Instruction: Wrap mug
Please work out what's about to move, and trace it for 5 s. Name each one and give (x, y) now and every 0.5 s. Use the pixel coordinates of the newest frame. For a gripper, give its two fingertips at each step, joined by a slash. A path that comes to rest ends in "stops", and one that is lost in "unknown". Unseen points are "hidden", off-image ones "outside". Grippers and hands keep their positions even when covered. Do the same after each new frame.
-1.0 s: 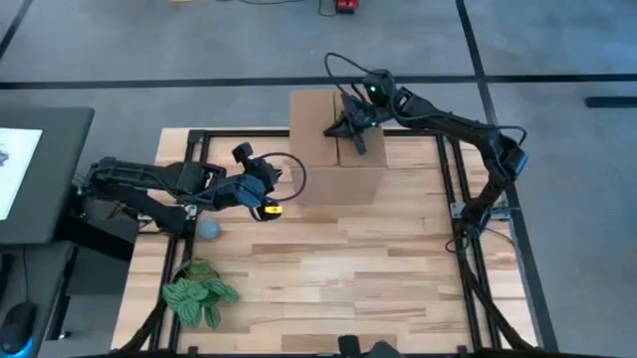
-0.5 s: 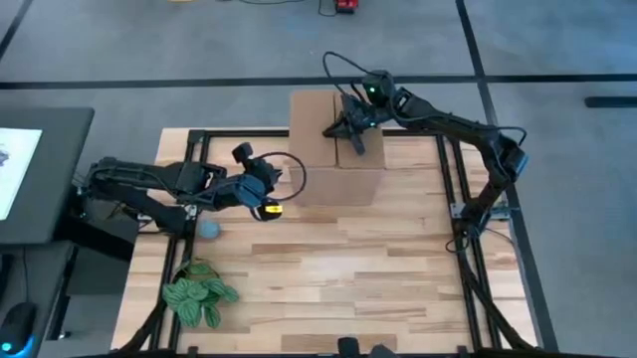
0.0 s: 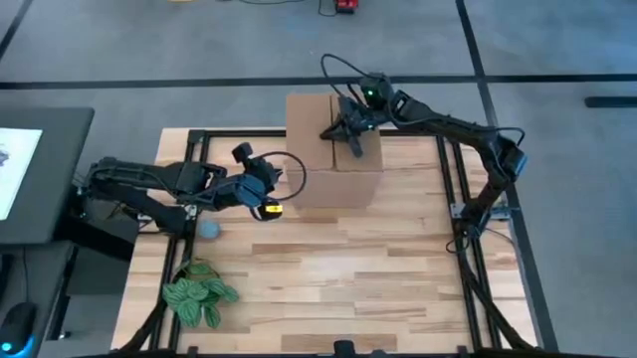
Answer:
left gripper: (283, 170)/(283, 173) (278, 172)/(278, 175) (273, 173)/(273, 176) (256, 172)/(256, 175) (243, 178)/(243, 181) (241, 189)/(241, 191) (247, 195)/(247, 198) stops
right gripper: (320, 138)/(320, 135) (320, 138)/(319, 135) (320, 138)/(318, 135) (320, 139)/(319, 136) (320, 140)/(320, 137) (321, 139)/(320, 136) (334, 127)/(333, 124) (375, 148)/(374, 145) (389, 191)/(389, 188) (395, 200)/(395, 197) (392, 195)/(392, 192)

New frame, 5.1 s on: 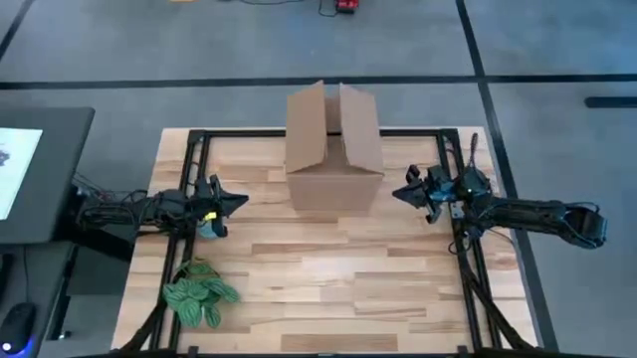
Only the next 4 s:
left gripper: (249, 196)/(249, 199) (249, 196)/(249, 199) (249, 196)/(249, 199) (249, 196)/(249, 199) (249, 196)/(249, 199) (249, 208)/(249, 211) (250, 220)/(250, 223) stops

